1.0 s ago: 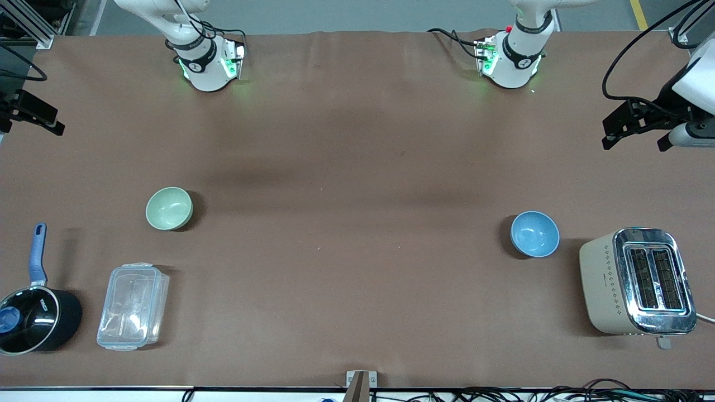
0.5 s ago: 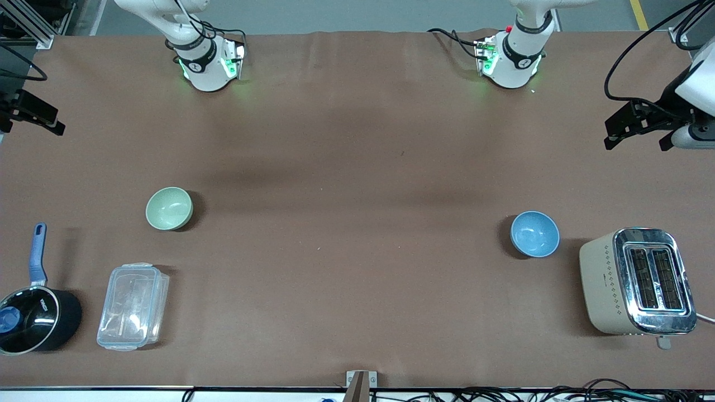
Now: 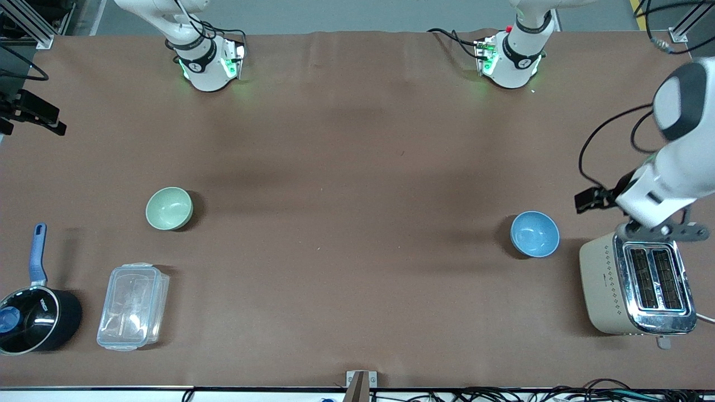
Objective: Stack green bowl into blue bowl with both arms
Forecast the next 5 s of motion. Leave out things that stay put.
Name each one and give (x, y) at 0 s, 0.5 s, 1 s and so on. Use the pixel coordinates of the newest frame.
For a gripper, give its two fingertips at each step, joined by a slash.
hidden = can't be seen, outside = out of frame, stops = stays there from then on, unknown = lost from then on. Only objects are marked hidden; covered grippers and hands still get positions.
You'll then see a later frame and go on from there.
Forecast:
green bowl: (169, 209) (169, 209) (169, 209) (169, 209) (169, 208) (171, 204) (164, 194) (189, 188) (238, 186) (286, 194) (314, 198)
blue bowl: (535, 234) (535, 234) (535, 234) (533, 237) (516, 242) (458, 231) (378, 212) (328, 196) stops
robot's left gripper: (581, 209)/(624, 210) (549, 237)/(586, 240) (545, 252)/(574, 252) (540, 247)/(560, 247) (545, 245)/(547, 245) (482, 226)/(484, 226) (399, 212)/(401, 212) (345, 191)/(347, 191) (350, 220)/(368, 216) (487, 250)/(525, 240) (567, 202)/(617, 200)
robot's right gripper: (14, 131)/(63, 131) (24, 145)/(68, 145) (77, 179)/(112, 179) (116, 194)/(146, 194) (133, 204)/(159, 204) (154, 206)/(161, 206) (142, 194)/(144, 194) (181, 184)/(183, 185) (218, 180)/(220, 180) (268, 189)/(270, 190) (295, 191)/(297, 192)

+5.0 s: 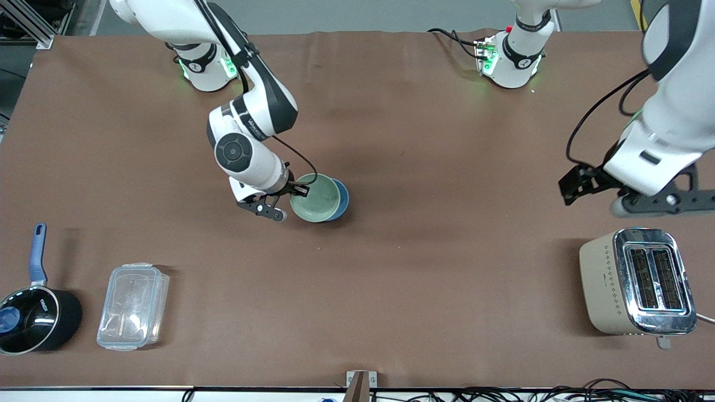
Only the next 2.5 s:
robot's left gripper: (569, 201)/(619, 198) (617, 151)/(668, 151) (620, 141)/(671, 140) (607, 143)/(658, 143) (600, 142)/(650, 144) (596, 141)/(646, 143)
robot's right gripper: (296, 191)/(297, 192) (299, 192)/(301, 192) (304, 188)/(307, 189) (296, 184)/(312, 189) (193, 176)/(227, 187) (75, 137)/(115, 142)

